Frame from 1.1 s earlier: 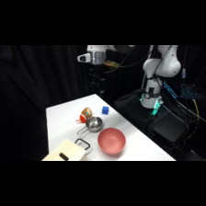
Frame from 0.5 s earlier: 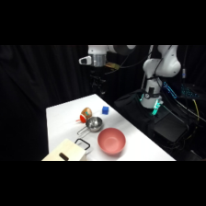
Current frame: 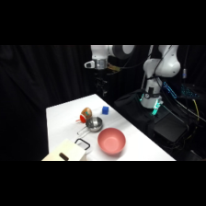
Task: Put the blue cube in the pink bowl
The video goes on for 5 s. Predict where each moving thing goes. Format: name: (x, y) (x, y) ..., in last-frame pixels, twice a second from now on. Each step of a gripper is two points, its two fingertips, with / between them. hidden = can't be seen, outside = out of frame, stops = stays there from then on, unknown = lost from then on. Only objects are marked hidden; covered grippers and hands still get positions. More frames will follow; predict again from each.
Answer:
blue cube: (105, 110) (105, 110) (105, 110) (105, 110) (105, 110) (105, 110) (105, 110) (105, 110) (105, 109) (104, 104) (103, 99)
robot gripper: (105, 99)/(98, 94) (103, 98)/(100, 93) (104, 99)/(102, 95) (105, 103)/(104, 98) (105, 107)/(105, 103) (105, 111)/(106, 106) (105, 112)/(106, 108) (105, 113)/(106, 109) (105, 111)/(105, 108) (104, 106)/(104, 103) (104, 101)/(102, 98)

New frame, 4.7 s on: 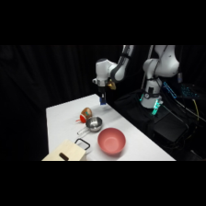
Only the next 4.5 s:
blue cube: (103, 101) (103, 97) (104, 96) (107, 105) (110, 115) (110, 126) (111, 136) (111, 139) stops
robot gripper: (103, 103)/(102, 100) (104, 99)/(102, 96) (106, 98)/(102, 95) (111, 107)/(105, 103) (114, 117)/(107, 113) (115, 128)/(107, 124) (115, 139)/(108, 134) (115, 142)/(106, 135) (114, 142)/(103, 130) (112, 127)/(101, 117)

